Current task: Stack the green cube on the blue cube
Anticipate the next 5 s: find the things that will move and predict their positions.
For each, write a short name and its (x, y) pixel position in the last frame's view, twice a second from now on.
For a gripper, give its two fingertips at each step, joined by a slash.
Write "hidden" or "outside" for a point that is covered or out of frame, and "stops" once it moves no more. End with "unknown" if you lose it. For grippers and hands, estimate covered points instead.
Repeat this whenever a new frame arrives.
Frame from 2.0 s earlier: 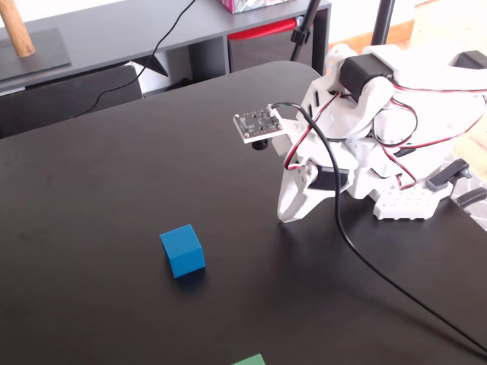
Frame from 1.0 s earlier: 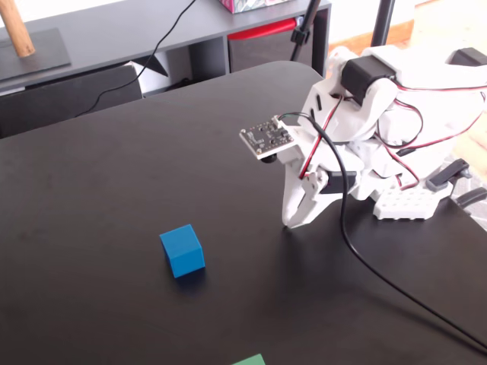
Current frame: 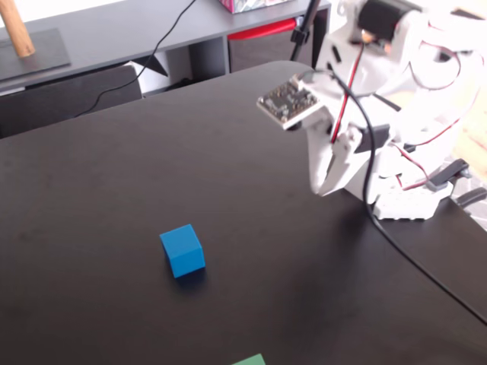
green cube: (252, 363) (252, 363) (252, 363) (252, 363) (252, 363) (252, 363) (252, 363) hidden hidden hidden (274, 282)
gripper: (316, 190)/(316, 190) (342, 202)/(342, 202) (309, 266)/(309, 266) (306, 330)/(306, 330) (268, 360)/(268, 360) (262, 323)/outside (247, 344)/outside outside (234, 363)/outside (248, 338)/(258, 363) (245, 281)/(257, 305)

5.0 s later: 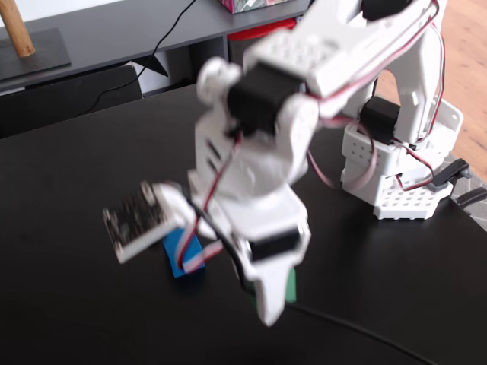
green cube: (274, 282) (221, 235) (170, 198) (167, 210) (174, 219) (177, 213) (179, 207) (195, 211) (193, 224) stops
blue cube: (183, 251) (183, 251) (183, 251) (183, 251) (185, 252) (192, 251) (198, 250) stops
gripper: (245, 281)/(257, 305) (177, 211)/(183, 232) (149, 208)/(152, 227) (149, 221)/(152, 240) (158, 229)/(161, 248) (170, 225)/(172, 243) (165, 215)/(167, 233) (186, 220)/(188, 239) (179, 234)/(181, 253) (176, 229)/(181, 254) (193, 222)/(198, 264)

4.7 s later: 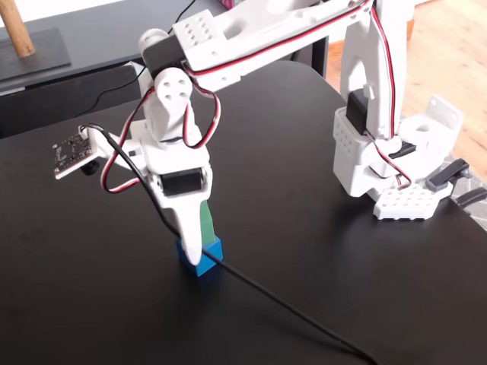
gripper: (182, 225)/(188, 259) (198, 223)/(204, 266) (181, 199)/(187, 241) (172, 145)/(177, 173) (236, 135)/(250, 162) (263, 139)/(283, 166) (275, 170)/(282, 180) (282, 202)/(282, 202) (291, 221)/(291, 221) (289, 233)/(289, 233) (297, 228)/(297, 228)

